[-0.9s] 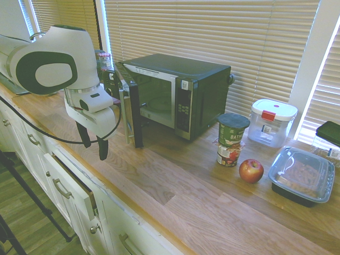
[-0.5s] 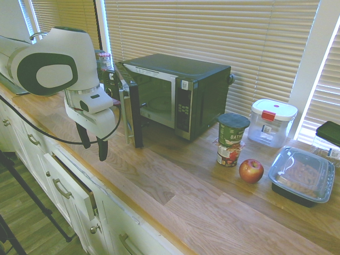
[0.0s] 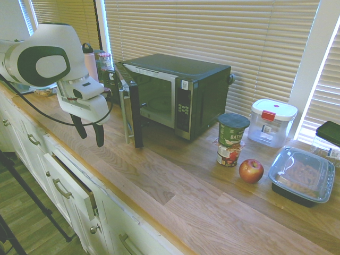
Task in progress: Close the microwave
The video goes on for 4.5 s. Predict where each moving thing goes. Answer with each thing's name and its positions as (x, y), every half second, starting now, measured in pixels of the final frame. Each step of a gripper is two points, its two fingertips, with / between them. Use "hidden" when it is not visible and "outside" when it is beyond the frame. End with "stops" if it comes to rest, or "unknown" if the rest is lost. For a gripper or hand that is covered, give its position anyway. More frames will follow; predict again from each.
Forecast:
black microwave door: (129, 103) (129, 103) (130, 103) (140, 99) (143, 98) stops
robot gripper: (84, 138)/(100, 147) (98, 112)/(113, 118) (113, 95)/(126, 99) (135, 93)/(147, 98) (142, 91)/(155, 97) (142, 91)/(155, 96) (144, 90)/(157, 96) (139, 94)/(153, 100) (120, 107)/(135, 116) (105, 118)/(121, 129)

